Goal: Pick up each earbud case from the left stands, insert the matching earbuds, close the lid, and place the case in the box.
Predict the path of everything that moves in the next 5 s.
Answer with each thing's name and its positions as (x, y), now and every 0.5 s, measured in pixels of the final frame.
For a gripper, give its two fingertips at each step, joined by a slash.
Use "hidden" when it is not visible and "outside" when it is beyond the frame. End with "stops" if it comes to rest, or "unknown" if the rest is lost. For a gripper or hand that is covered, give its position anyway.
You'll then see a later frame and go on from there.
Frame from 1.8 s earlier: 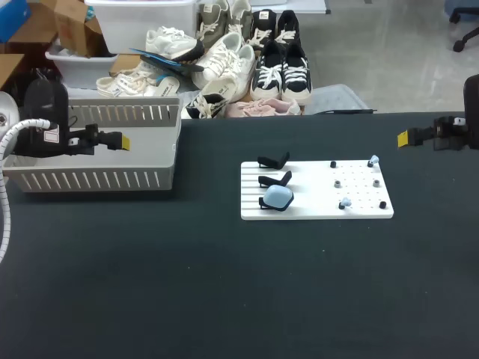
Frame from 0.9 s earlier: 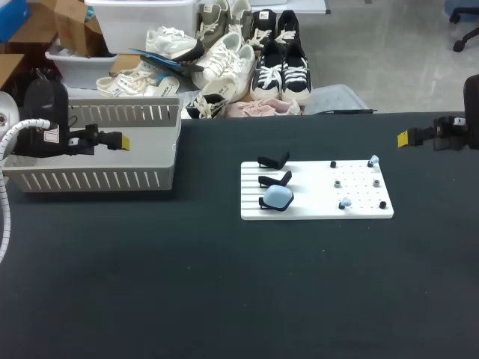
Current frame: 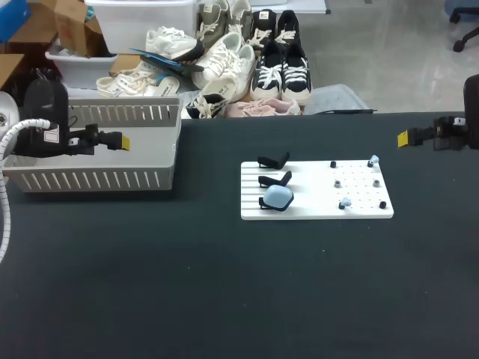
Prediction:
robot's left gripper: (93, 150)/(127, 145) (104, 138)/(136, 141) (139, 136)/(160, 159) (174, 141)/(179, 173) (198, 149)/(201, 183) (219, 158)/(221, 192) (234, 166)/(236, 201) (248, 174)/(251, 208) (258, 177)/(261, 209) (266, 181)/(269, 213) (270, 184)/(275, 213)

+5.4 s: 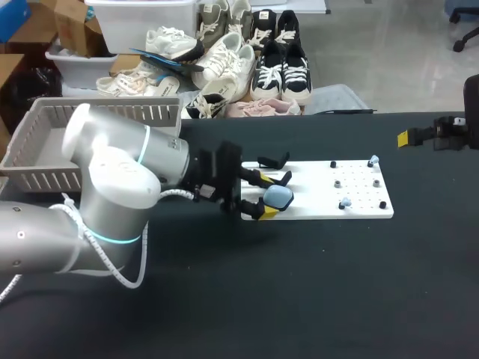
light blue earbud case: (278, 197) (278, 197) (278, 197) (278, 197) (278, 196) (279, 191) (282, 172) (293, 156) (299, 149) (310, 143) (319, 144)
robot's left gripper: (271, 186)/(275, 212) (273, 190)/(276, 211) (274, 192)/(276, 207) (275, 193)/(277, 206) (276, 196)/(277, 205) (277, 193)/(278, 202) (280, 172)/(282, 180) (290, 156)/(293, 165) (295, 150)/(298, 159) (307, 143)/(310, 151) (316, 143)/(319, 152)
robot's right gripper: (401, 142)/(434, 144) (401, 142)/(434, 144) (401, 142)/(434, 144) (401, 142)/(434, 144) (401, 142)/(434, 144) (401, 142)/(434, 144) (401, 142)/(434, 144) (401, 142)/(434, 145) (365, 148)/(396, 145) (339, 149)/(369, 144) (334, 150)/(362, 145)

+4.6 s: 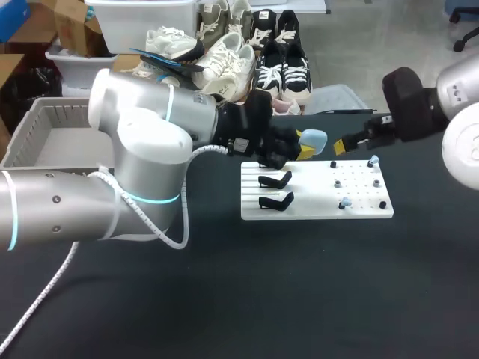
light blue earbud case: (312, 142) (321, 144) (320, 145) (318, 145) (317, 146) (310, 152) (304, 158) stops
robot's left gripper: (309, 142)/(312, 151) (318, 144)/(320, 153) (323, 147)/(325, 156) (324, 153)/(326, 162) (315, 148)/(317, 157) (303, 154)/(305, 164) (301, 162)/(302, 172) stops
robot's right gripper: (338, 150)/(367, 144) (334, 150)/(362, 145) (335, 150)/(362, 145) (338, 145)/(365, 139) (358, 139)/(389, 134) (365, 146)/(400, 139) (362, 148)/(400, 141) (367, 153)/(405, 143) (384, 161)/(420, 143) (375, 169)/(407, 149) (368, 166)/(397, 145)

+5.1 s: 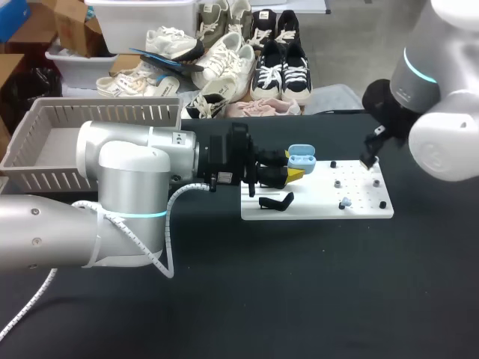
robot's right gripper: (367, 165)/(396, 144) (366, 166)/(393, 148) (368, 166)/(390, 153) (371, 164)/(386, 155) (370, 167)/(384, 158) (370, 165)/(383, 158) (369, 165)/(382, 159) stops

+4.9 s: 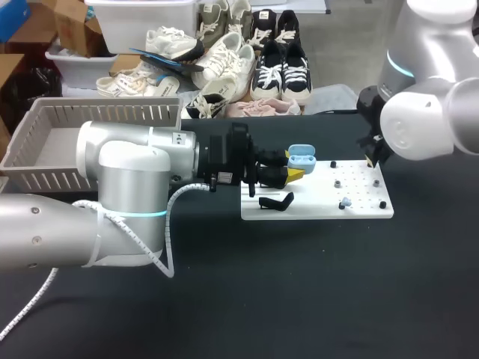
light blue earbud: hidden hidden hidden hidden hidden (386, 154) (377, 150) (357, 149) (339, 150) (324, 145) (320, 147)
robot's right gripper: (373, 163)/(379, 161) (374, 154)/(380, 151) (376, 152)/(381, 150) (376, 153)/(382, 150) (381, 155)/(387, 153) (384, 156)/(391, 156) (375, 151)/(383, 154) (356, 150)/(363, 152) (337, 151)/(344, 154) (323, 146)/(330, 149) (317, 148)/(325, 151)

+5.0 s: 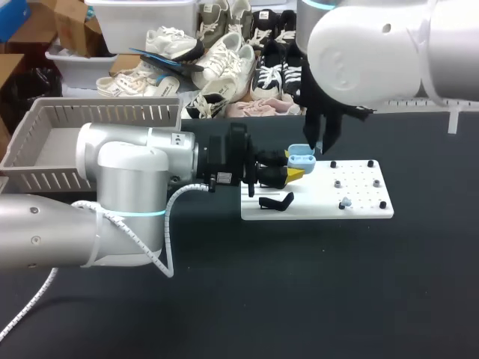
light blue earbud: (320, 147) (312, 149) stops
robot's right gripper: (317, 148)/(325, 151) (309, 150)/(317, 153) (305, 154)/(313, 156) (306, 154)/(313, 156) (306, 156)/(314, 159) (305, 155)/(312, 158) (304, 157)/(311, 160) (305, 154)/(312, 157) stops

